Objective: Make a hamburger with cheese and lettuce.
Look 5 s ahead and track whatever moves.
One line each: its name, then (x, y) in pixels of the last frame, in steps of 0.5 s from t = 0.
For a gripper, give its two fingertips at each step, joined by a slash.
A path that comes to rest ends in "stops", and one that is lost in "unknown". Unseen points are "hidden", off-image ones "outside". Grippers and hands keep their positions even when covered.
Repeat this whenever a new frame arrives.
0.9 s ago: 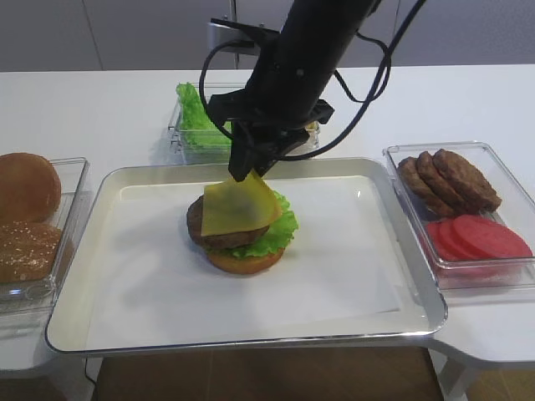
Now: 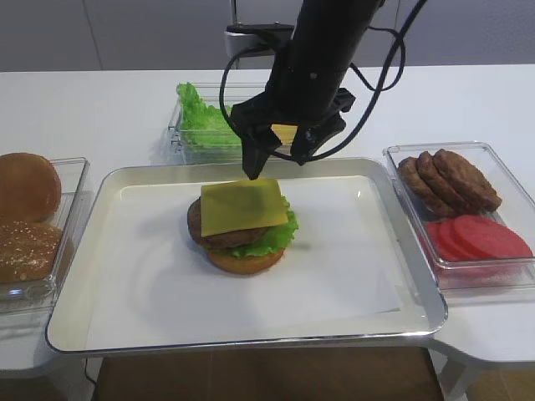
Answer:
robot's right gripper: (251, 175)/(293, 163) (271, 160)/(316, 147) (302, 120)/(349, 102) (368, 98)/(424, 74) (527, 138)/outside outside stops

